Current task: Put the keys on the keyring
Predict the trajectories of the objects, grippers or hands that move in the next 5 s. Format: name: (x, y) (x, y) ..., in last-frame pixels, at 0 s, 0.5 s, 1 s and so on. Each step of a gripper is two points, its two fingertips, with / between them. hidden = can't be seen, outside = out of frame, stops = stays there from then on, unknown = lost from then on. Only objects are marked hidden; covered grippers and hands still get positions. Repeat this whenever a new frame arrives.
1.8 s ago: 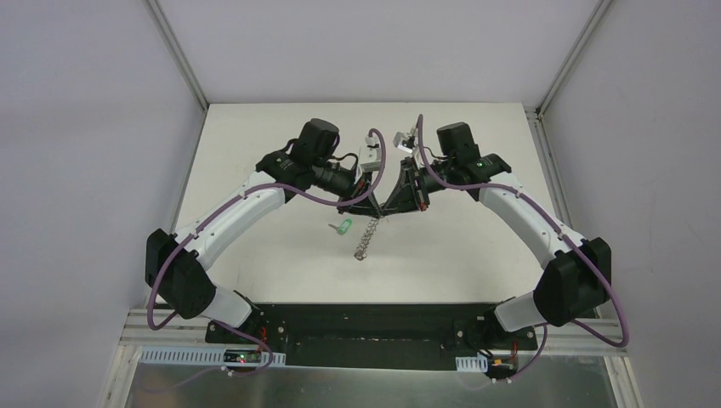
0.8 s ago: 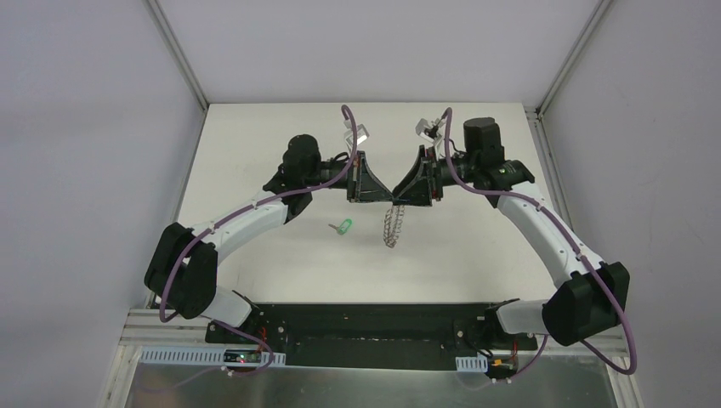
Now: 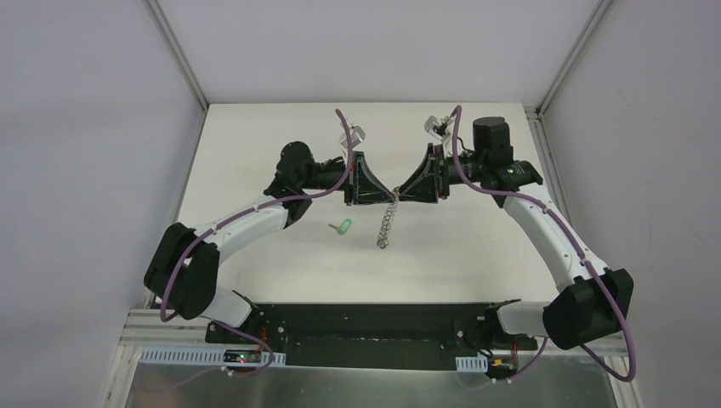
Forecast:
large metal keyring with small rings: (389, 219) (389, 221) (388, 223) (389, 232) (390, 236) (388, 234) (387, 233) (388, 233) (389, 233) (385, 233) (384, 230)
robot's left gripper: (395, 194)/(395, 195) (395, 195)/(395, 196) (394, 197)/(394, 198) (381, 187)/(381, 198) (378, 209)/(376, 221) (381, 215)/(380, 226) (386, 216)/(385, 223) (386, 219)/(386, 220) stops
robot's right gripper: (399, 197)/(399, 191) (395, 201)/(395, 197) (393, 199)/(393, 199) (394, 210)/(394, 210) (390, 215)/(390, 215) (388, 215)/(388, 215) (387, 216)/(387, 216) (386, 216)/(386, 216) (385, 213)/(385, 212) stops

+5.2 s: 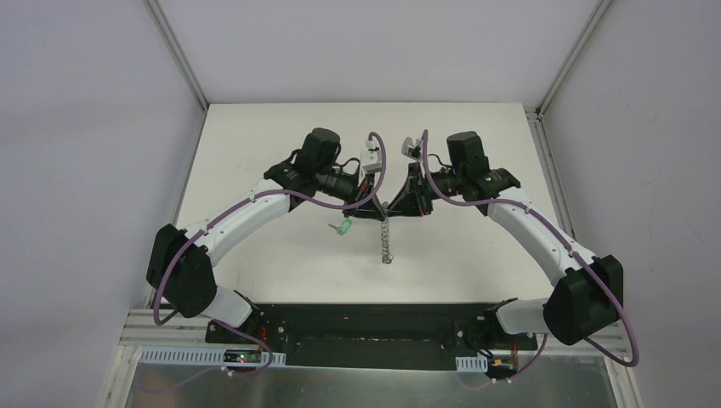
large metal keyring with small rings: (385, 233) (385, 231) (389, 228) (394, 219) (399, 219) (400, 219) (400, 222) stops
robot's left gripper: (387, 215)/(387, 216) (387, 215)/(387, 216) (369, 194)/(373, 211) (338, 192)/(353, 206) (336, 211)/(353, 222) (338, 222)/(351, 230) stops
robot's right gripper: (387, 213)/(388, 210) (387, 213)/(387, 212) (394, 202)/(394, 202) (401, 194)/(401, 194) (402, 200)/(402, 200) (405, 204)/(405, 204) stops

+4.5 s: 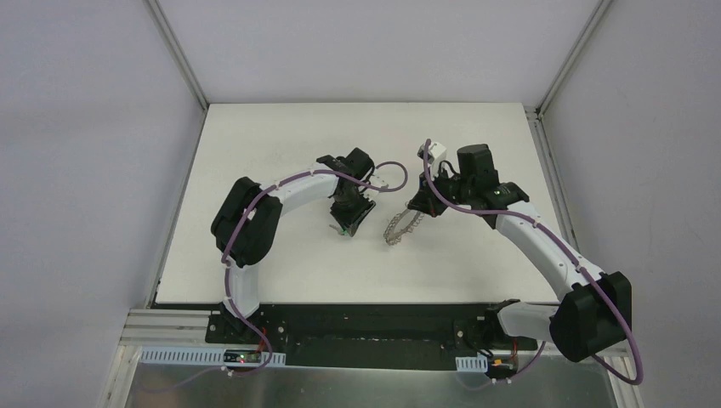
robot's left gripper: (346, 227)/(352, 233) (341, 226)/(348, 232) (342, 227)/(348, 232) (337, 221)/(346, 229) (331, 227)/(340, 232) (335, 233)/(342, 237) (333, 234)/(339, 236) (333, 233)/(339, 235) (335, 233)/(339, 235) stops

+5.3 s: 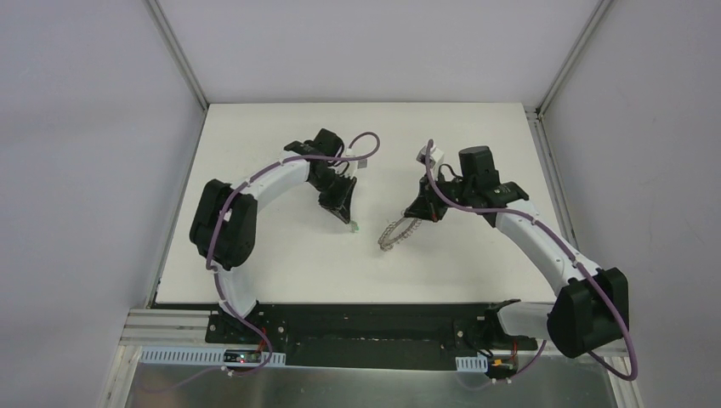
large metal keyring with small rings: (400, 230) (397, 236) (387, 239) stops
key with green tag: (353, 225) (362, 224) (369, 221) hidden (376, 227) (379, 224) stops
robot's left gripper: (349, 220)/(350, 220) (359, 213)/(359, 214) (367, 212)/(367, 213) (371, 212)/(371, 214) (376, 225)/(376, 227) (381, 215)/(381, 216) stops
robot's right gripper: (405, 213)/(405, 213) (402, 218)/(402, 217) (391, 222)/(391, 222) (384, 217)/(384, 217) stops

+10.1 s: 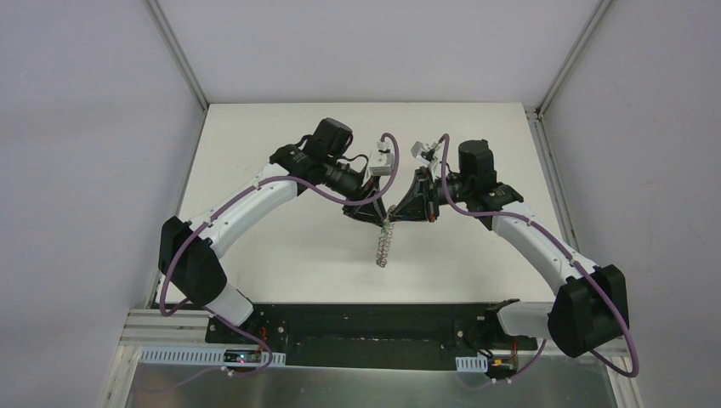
robot's left gripper: (388, 215)/(387, 222) (389, 216)/(389, 219) (382, 209)/(382, 210) (375, 218)/(376, 220) (384, 220)/(385, 221) (388, 220)/(389, 220) (387, 212)/(389, 215) (386, 208)/(390, 213) stops
robot's right gripper: (389, 217)/(389, 217) (389, 217)/(389, 217) (392, 217)/(391, 211) (394, 212)/(393, 201) (392, 211)/(390, 205) (388, 216)/(387, 215) (388, 212)/(388, 212) (392, 206)/(392, 206) stops

